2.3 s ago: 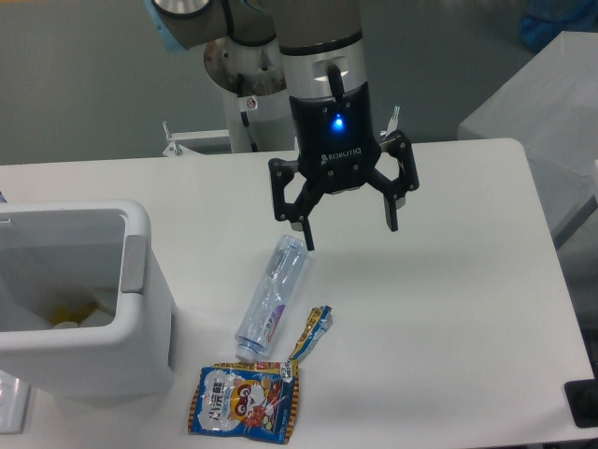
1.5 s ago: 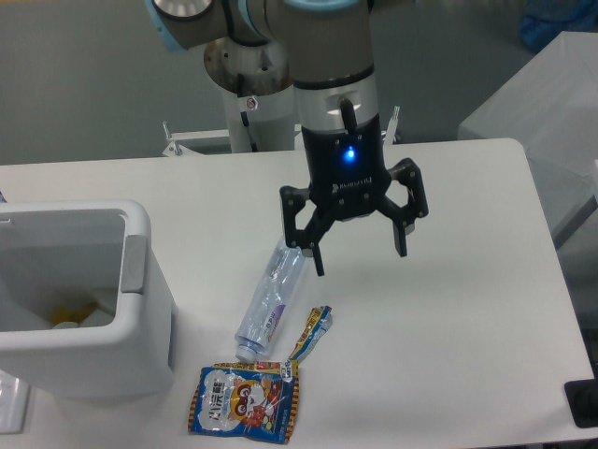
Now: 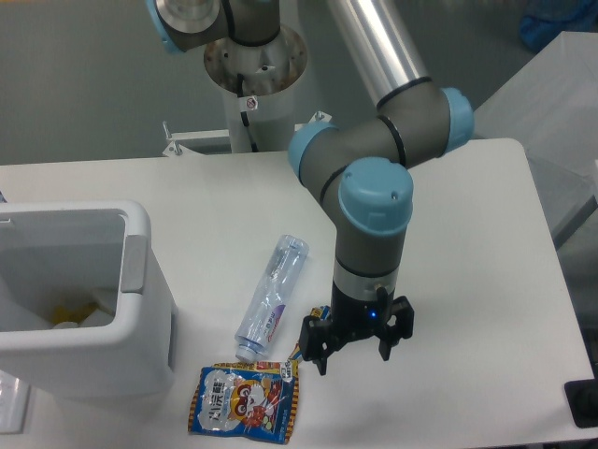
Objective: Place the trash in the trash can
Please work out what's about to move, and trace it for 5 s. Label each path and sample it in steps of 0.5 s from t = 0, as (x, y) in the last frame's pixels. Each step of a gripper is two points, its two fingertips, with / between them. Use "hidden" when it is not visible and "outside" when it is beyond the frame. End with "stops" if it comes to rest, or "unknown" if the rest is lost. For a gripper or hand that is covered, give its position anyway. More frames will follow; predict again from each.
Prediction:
blue snack bag: (249, 398) (249, 398) (249, 398) (249, 398) (249, 398) (250, 399) (245, 402) (252, 403) (272, 402) (292, 401) (197, 323)
gripper: (382, 358)/(324, 371) (376, 364)/(320, 377) (361, 369)/(307, 381) (335, 379)/(282, 389) (320, 388)/(268, 396) (312, 384)/(268, 391) (295, 387)/(278, 389) (284, 386)/(283, 386) (292, 384)/(292, 384) (334, 358)/(334, 358) (266, 242)/(266, 242)

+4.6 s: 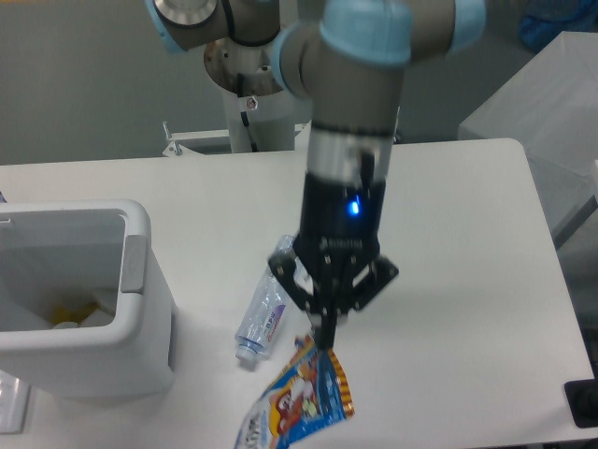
blue snack bag: (296, 400) (169, 301) (78, 228) (51, 211) (52, 224) (60, 241) (69, 265) (78, 297) (82, 311) stops
gripper: (328, 345)/(328, 345) (236, 210)/(236, 210) (118, 165)/(118, 165) (71, 156)/(71, 156) (82, 190)/(81, 189) (90, 218)/(90, 218) (87, 226)/(85, 225) (96, 239)/(54, 205) (109, 224)/(48, 190) (284, 236)/(203, 216) (345, 297)/(274, 287)

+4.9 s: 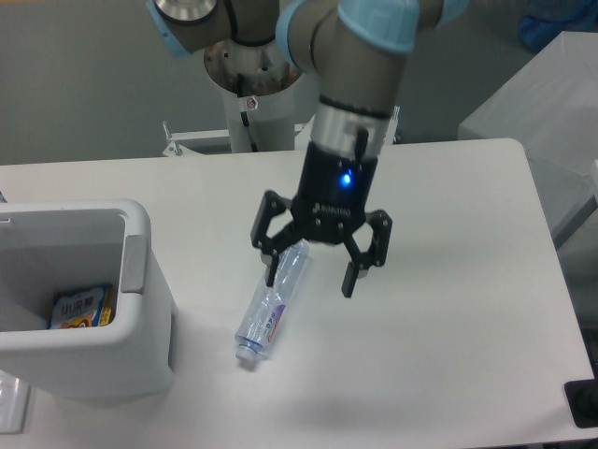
clear plastic bottle: (272, 297) (272, 297) (272, 297) (272, 297) (272, 297) (272, 297) (272, 297) (271, 297) (287, 300) (285, 294) (236, 272)
gripper: (345, 292)/(274, 283) (338, 337)/(276, 332) (297, 356)/(241, 349) (277, 365)/(224, 356) (273, 366)/(222, 358) (265, 368)/(225, 362) (261, 366)/(232, 362) (260, 365)/(235, 361) (266, 369)/(250, 367) (338, 369)/(316, 367) (335, 357)/(307, 356)

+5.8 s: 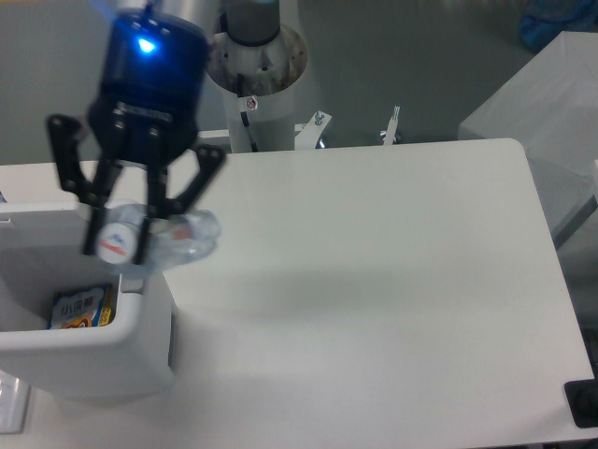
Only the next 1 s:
clear plastic bottle: (159, 239) (102, 255) (72, 290)
gripper: (130, 252)/(97, 246) (7, 248)/outside outside

